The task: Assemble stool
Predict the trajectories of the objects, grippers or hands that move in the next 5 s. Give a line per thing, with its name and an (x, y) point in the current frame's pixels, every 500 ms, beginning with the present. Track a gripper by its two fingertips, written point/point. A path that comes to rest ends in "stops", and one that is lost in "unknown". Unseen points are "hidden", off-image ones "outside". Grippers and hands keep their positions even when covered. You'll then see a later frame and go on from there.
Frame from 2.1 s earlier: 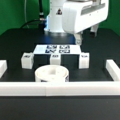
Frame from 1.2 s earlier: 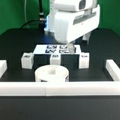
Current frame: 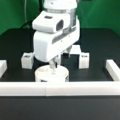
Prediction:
round white stool seat: (52, 76) (52, 76) (52, 76) (51, 76) (51, 76) (70, 76) (87, 77) (96, 77) stops
gripper: (54, 68)/(64, 60) (52, 72)/(63, 64) (54, 74)/(60, 68) (57, 71)/(58, 70) (57, 71)/(58, 70) (75, 71)/(76, 70) (94, 72)/(94, 71) (103, 71)/(103, 70) (102, 72)/(103, 71) (96, 72)/(102, 65) (92, 64)/(99, 56)

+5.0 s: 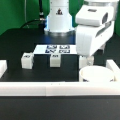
white stool leg with tags: (84, 60) (84, 60) (84, 60) (84, 60) (84, 60) (84, 60) (84, 60) (84, 60) (85, 60) (86, 55) (87, 47)
gripper: (92, 64)/(99, 56) (82, 63)/(91, 56) (74, 64)/(91, 60) (74, 62)/(94, 61) (73, 61)/(93, 61) (74, 60)/(93, 60) (75, 60)/(94, 60) (77, 61)/(92, 61) (81, 61)/(90, 61) (81, 49)/(91, 49) (82, 49)/(92, 48)

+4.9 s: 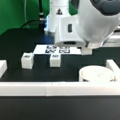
white stool leg with tags: (86, 48) (91, 45) (98, 43) (108, 46) (115, 48) (114, 51) (110, 53) (111, 56) (110, 58) (110, 59) (107, 60)
gripper: (81, 47)/(91, 47) (85, 44)/(96, 44) (89, 44)/(101, 43) (107, 43)/(119, 41) (109, 47)/outside (106, 47)/(118, 45) (103, 51)/(115, 49) (104, 53)/(116, 51) (104, 55)/(115, 53) (104, 56)/(116, 55) (98, 56)/outside

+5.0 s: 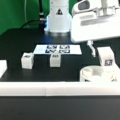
white stool leg with tags: (107, 60) (101, 60) (100, 60) (100, 60) (100, 60) (100, 60) (100, 60) (100, 60) (100, 60) (101, 60) (103, 61)
gripper: (98, 56)/outside (97, 47)/outside (92, 49)/(114, 47) (94, 48)/(117, 44) (94, 51)/(112, 46) (98, 53)/(107, 47) (99, 54)/(100, 48) (104, 54)/(95, 49) (104, 57)/(94, 52) (101, 56)/(96, 53) (103, 56)/(101, 53)

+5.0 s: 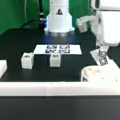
white stool leg with tags: (103, 61) (106, 61) (106, 62) (108, 62) (109, 62) (110, 62) (111, 62) (112, 63) (113, 64) stops
gripper: (103, 56)/(101, 53) (104, 55)/(108, 52) (103, 56)/(110, 54) (103, 55)/(114, 54) (103, 55)/(116, 54) (105, 55)/(117, 55) (107, 54)/(117, 56) (109, 55)/(114, 57) (110, 54)/(115, 58) (109, 53)/outside (102, 55)/outside

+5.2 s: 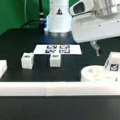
white stool leg with tags: (113, 64) (113, 64) (113, 64) (113, 64) (113, 64) (113, 64) (113, 65) (113, 65) (111, 65) (108, 65) (105, 65)
gripper: (104, 54)/outside (104, 57)/outside (104, 59)/outside (111, 63)/(119, 56) (112, 66)/(111, 58) (111, 64)/(111, 60) (108, 64)/(112, 61) (108, 63)/(118, 61) (106, 63)/(118, 62) (104, 61)/(117, 62) (106, 61)/(114, 62)

